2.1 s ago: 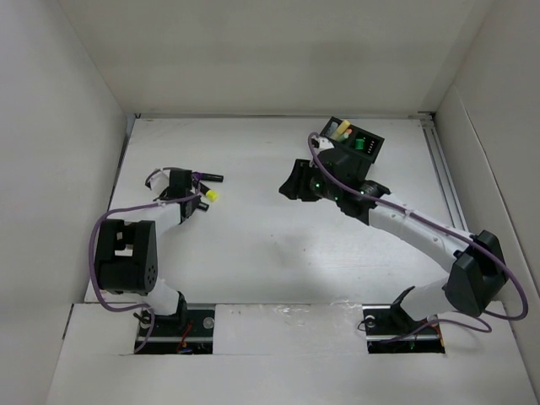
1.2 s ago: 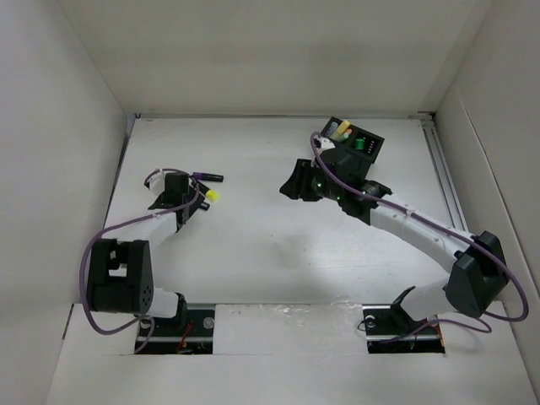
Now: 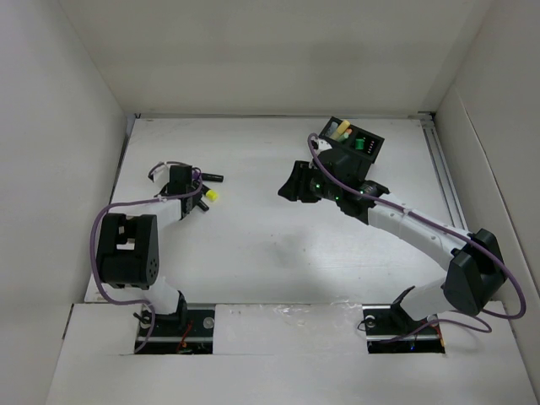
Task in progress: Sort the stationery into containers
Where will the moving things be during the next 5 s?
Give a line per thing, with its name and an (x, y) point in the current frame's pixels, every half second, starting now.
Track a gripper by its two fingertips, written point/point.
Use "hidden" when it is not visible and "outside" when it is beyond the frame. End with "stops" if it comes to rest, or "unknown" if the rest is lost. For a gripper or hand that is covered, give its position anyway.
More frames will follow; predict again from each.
orange-capped black highlighter: (199, 202) (202, 215) (215, 221) (234, 214) (247, 209) (250, 208) (252, 206) (286, 177) (359, 133) hidden (367, 156)
left gripper: (199, 197)/(194, 204) (202, 210)/(197, 216) (213, 218)/(210, 223) (233, 211)/(230, 215) (246, 206)/(245, 210) (249, 204)/(247, 209) (250, 203)/(247, 208) (249, 202)/(245, 207) (246, 202)/(240, 207) (241, 203)/(235, 212) (229, 200)/(224, 213)
right gripper: (278, 192)/(286, 198) (277, 193)/(285, 199) (270, 199)/(283, 203) (256, 195)/(273, 200) (244, 194)/(263, 199) (242, 196)/(255, 200) (247, 194)/(256, 197) (283, 168)/(290, 172) (360, 127)/(365, 132) (374, 136)/(378, 141) (363, 136)/(371, 148)

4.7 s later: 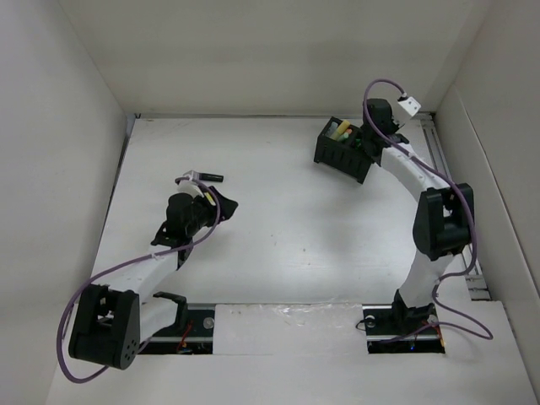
yellow-capped black highlighter: (204, 190) hidden (208, 191) (208, 191) (207, 191) (206, 192) (204, 193) hidden (243, 193) (246, 196) (253, 190)
left gripper: (238, 202)/(231, 214) (222, 198)/(219, 212) (214, 189)/(211, 206) (216, 185)/(207, 200) (215, 185)/(205, 197) (211, 188)/(204, 196) (209, 190)/(203, 197) (222, 200)/(218, 206) (242, 201)/(239, 205) (250, 202)/(247, 206) (252, 199)/(247, 205)
right gripper: (365, 144)/(370, 149) (361, 129)/(371, 147) (349, 143)/(358, 152) (337, 150)/(347, 157) (329, 152)/(339, 159) (329, 150)/(339, 158) (330, 144)/(340, 152) (289, 156)/(305, 164) (254, 175)/(273, 179) (244, 183)/(255, 185) (251, 176)/(258, 180)

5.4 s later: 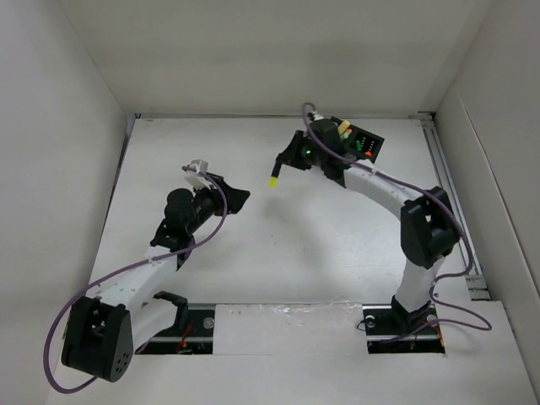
yellow-capped black highlighter: (277, 170) (367, 131) (370, 143) hidden hidden hidden hidden hidden hidden hidden hidden
purple-capped black highlighter: (208, 176) hidden hidden hidden hidden hidden hidden hidden hidden (236, 186) (249, 181)
left gripper: (251, 192)/(246, 198) (241, 191)/(235, 204) (232, 187)/(227, 199) (232, 184)/(221, 196) (229, 177)/(215, 190) (223, 172)/(214, 184) (219, 173)/(215, 181) (219, 179)/(215, 186) (228, 195)/(224, 200) (237, 196)/(234, 201) (249, 192)/(246, 198)
right gripper: (278, 158)/(283, 163) (370, 127)/(374, 132) (370, 140)/(374, 146) (368, 137)/(374, 148) (354, 129)/(360, 145) (332, 133)/(342, 145) (325, 134)/(335, 146) (325, 134)/(335, 146) (303, 130)/(315, 144) (270, 146)/(288, 152) (242, 170)/(262, 173)

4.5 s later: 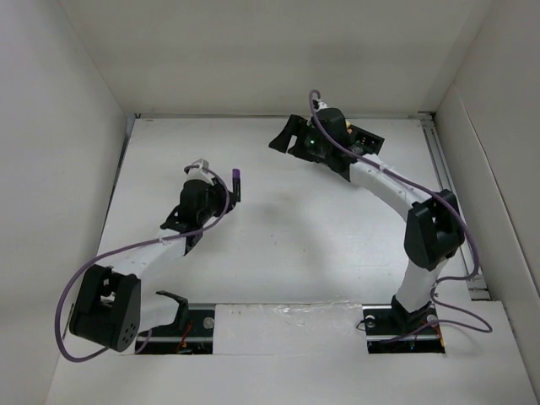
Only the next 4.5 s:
purple-capped black highlighter: (236, 186) (250, 181) (263, 174) (285, 165) (361, 128) hidden hidden (367, 137) stops
left gripper: (237, 196)/(235, 201) (249, 192)/(246, 197) (253, 189)/(250, 195) (261, 186)/(256, 192) (268, 191)/(265, 195) (269, 193)/(266, 198) (264, 194)/(261, 198) (257, 189)/(254, 194) (250, 186)/(247, 191) (247, 186)/(244, 191)
right gripper: (269, 146)/(288, 153) (241, 171)/(262, 174) (257, 168)/(271, 170) (281, 158)/(290, 161) (362, 122)/(368, 126) (361, 133)/(368, 137) (354, 135)/(371, 140) (324, 177)/(334, 183) (335, 198)/(336, 212) (335, 198)/(335, 210)

